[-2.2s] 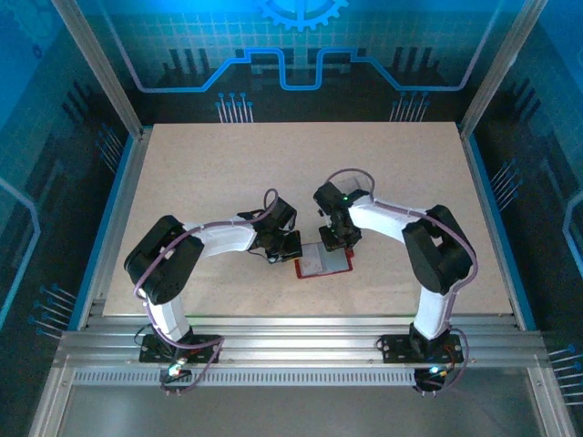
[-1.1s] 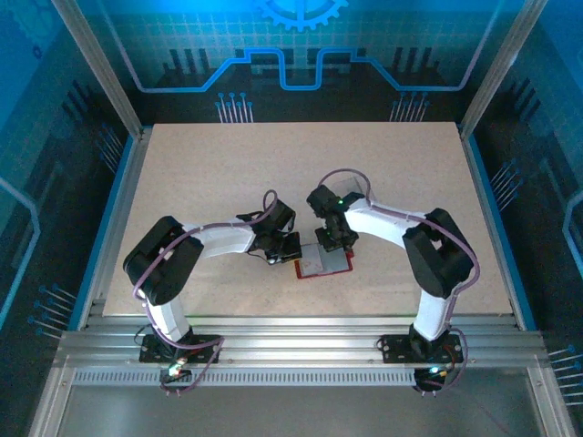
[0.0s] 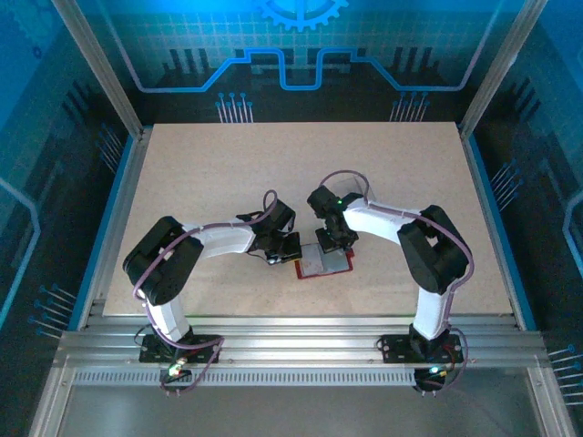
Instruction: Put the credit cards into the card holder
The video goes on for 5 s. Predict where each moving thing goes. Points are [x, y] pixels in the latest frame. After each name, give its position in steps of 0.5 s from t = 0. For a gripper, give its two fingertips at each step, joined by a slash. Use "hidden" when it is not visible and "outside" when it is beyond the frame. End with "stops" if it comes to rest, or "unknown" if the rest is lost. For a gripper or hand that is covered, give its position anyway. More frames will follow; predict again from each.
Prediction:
black credit card: [361, 189] [361, 189] [361, 189] [361, 189] [361, 189] [361, 189] [361, 189] [361, 189] [363, 184] [356, 187] [339, 222]
robot's left gripper: [298, 258]/[298, 258] [299, 258]/[299, 258] [298, 259]/[300, 258] [285, 260]/[290, 258] [282, 257]/[295, 253] [285, 258]/[298, 254] [285, 258]/[298, 254] [285, 259]/[298, 255] [284, 259]/[298, 255] [294, 258]/[309, 256] [294, 259]/[305, 259]
robot's right gripper: [334, 246]/[335, 246] [325, 242]/[325, 241] [303, 246]/[309, 245] [294, 245]/[303, 244] [345, 182]/[360, 181] [351, 187]/[362, 183] [357, 189]/[363, 187] [360, 186]/[361, 186] [362, 183]/[363, 183] [360, 177]/[361, 177] [344, 224]/[344, 224]

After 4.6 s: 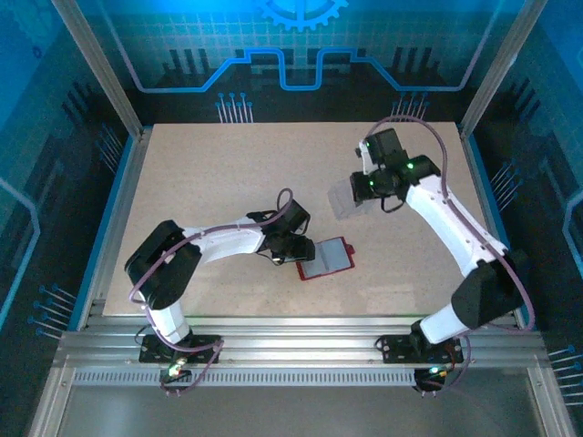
black credit card: [353, 188] [335, 230] [329, 240] [324, 246] [322, 249] [321, 255] [316, 259] [312, 261] stops
robot's left gripper: [295, 258]/[309, 257] [295, 259]/[305, 259] [296, 259]/[304, 259] [297, 259]/[304, 259] [297, 258]/[304, 258] [297, 259]/[305, 258] [298, 259]/[305, 259] [295, 262]/[301, 261] stops
robot's right gripper: [359, 188]/[359, 188] [340, 229]/[341, 229] [333, 242]/[334, 242] [329, 244]/[330, 245] [328, 247]/[329, 247] [329, 254]/[330, 254] [322, 258]/[322, 258] [319, 261]/[320, 261] [319, 261]/[321, 261] [316, 262]/[320, 263] [313, 263]/[321, 263]

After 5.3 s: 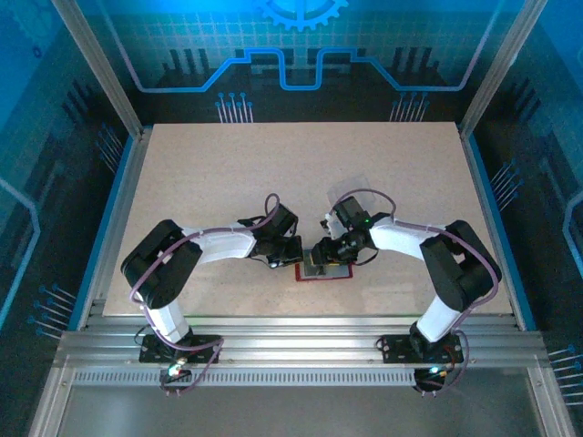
robot's left gripper: [299, 261]/[300, 260] [300, 261]/[300, 261] [299, 261]/[299, 261] [299, 261]/[300, 261] [300, 261]/[300, 261] [300, 262]/[301, 262] [304, 262]/[306, 261] [281, 262]/[286, 260] [267, 264]/[274, 261] [292, 253]/[299, 252] [308, 251]/[311, 250]
robot's right gripper: [313, 262]/[324, 263] [315, 259]/[323, 260] [313, 260]/[321, 260] [320, 253]/[338, 251] [339, 252]/[359, 248] [345, 249]/[346, 249] [311, 246]/[312, 246] [295, 259]/[296, 259] [288, 247]/[304, 247] [325, 251]/[334, 251] [320, 265]/[333, 263]

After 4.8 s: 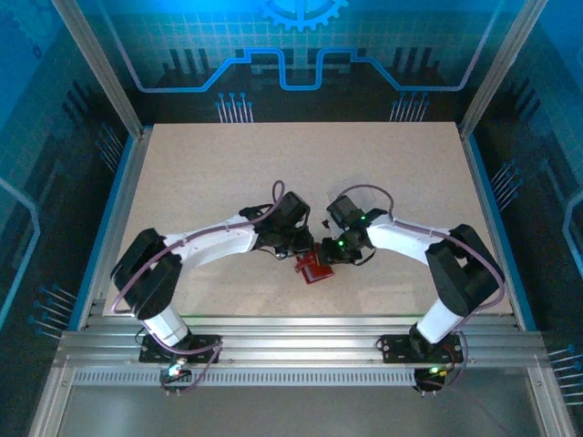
red card holder: [314, 262] [314, 263] [314, 263] [313, 262] [323, 257] [359, 243] [329, 257] stops
robot's left gripper: [305, 250]/[310, 249] [307, 255]/[309, 254] [304, 259]/[305, 259] [301, 260]/[303, 260] [284, 268]/[293, 264] [261, 265]/[280, 259] [254, 262]/[273, 255] [283, 266]/[303, 262] [302, 263]/[321, 259] stops
robot's right gripper: [322, 262]/[333, 261] [320, 265]/[333, 263] [317, 261]/[332, 261] [310, 264]/[321, 264] [328, 254]/[329, 254] [364, 242]/[365, 242] [305, 257]/[322, 249] [347, 238]/[358, 237] [343, 243]/[349, 243] stops

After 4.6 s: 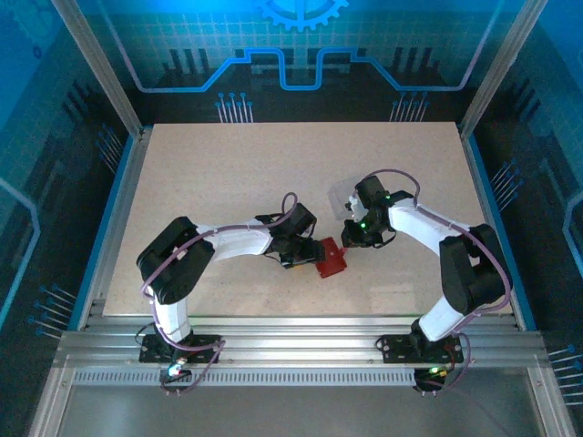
robot's left gripper: [303, 264]/[320, 260] [303, 264]/[320, 261] [303, 264]/[319, 261] [303, 264]/[319, 261] [303, 264]/[319, 261] [303, 264]/[319, 261] [303, 264]/[319, 261] [302, 263]/[318, 259] [264, 225]/[291, 218] [202, 216]/[236, 212] [172, 208]/[205, 201]
robot's right gripper: [345, 245]/[349, 245] [345, 246]/[347, 246] [342, 246]/[342, 246] [334, 252]/[335, 252] [332, 252]/[333, 252] [331, 253]/[332, 253] [330, 254]/[331, 254] [328, 255]/[330, 254] [305, 226]/[329, 224] [362, 192]/[396, 195] [392, 213]/[425, 216]

